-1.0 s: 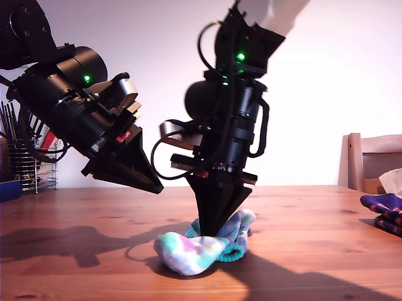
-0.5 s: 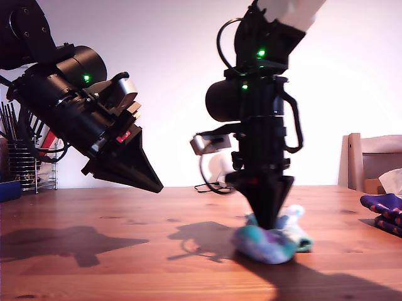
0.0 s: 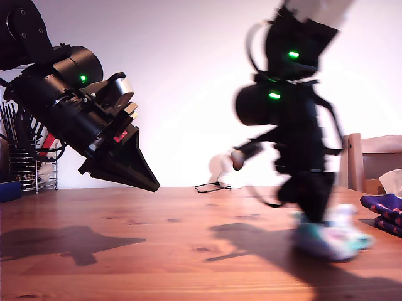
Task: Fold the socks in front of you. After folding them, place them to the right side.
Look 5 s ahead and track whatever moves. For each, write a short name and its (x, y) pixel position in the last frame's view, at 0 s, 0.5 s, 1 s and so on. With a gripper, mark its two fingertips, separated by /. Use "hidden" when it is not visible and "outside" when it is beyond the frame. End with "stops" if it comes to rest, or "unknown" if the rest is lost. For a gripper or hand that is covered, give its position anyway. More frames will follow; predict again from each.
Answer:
pastel tie-dye socks: (332, 235) (356, 234) (370, 237) stops
dark purple patterned socks: (387, 213) (388, 213) (395, 213) stops
robot's left gripper: (158, 189)/(158, 189) (162, 184)/(162, 184) (167, 177)/(167, 177) (169, 172)/(169, 172) (170, 131)/(170, 131) (160, 103)/(160, 103) (104, 53)/(104, 53) outside outside (16, 2)/(16, 2) (6, 8)/(6, 8)
robot's right gripper: (324, 247)/(324, 246) (355, 245)/(355, 244) (367, 238)/(367, 238) (328, 197)/(329, 197) (246, 163)/(246, 163) (232, 154)/(232, 154) (259, 78)/(259, 78) (323, 18)/(324, 18) outside (374, 13)/(375, 13) (399, 10)/(400, 10)

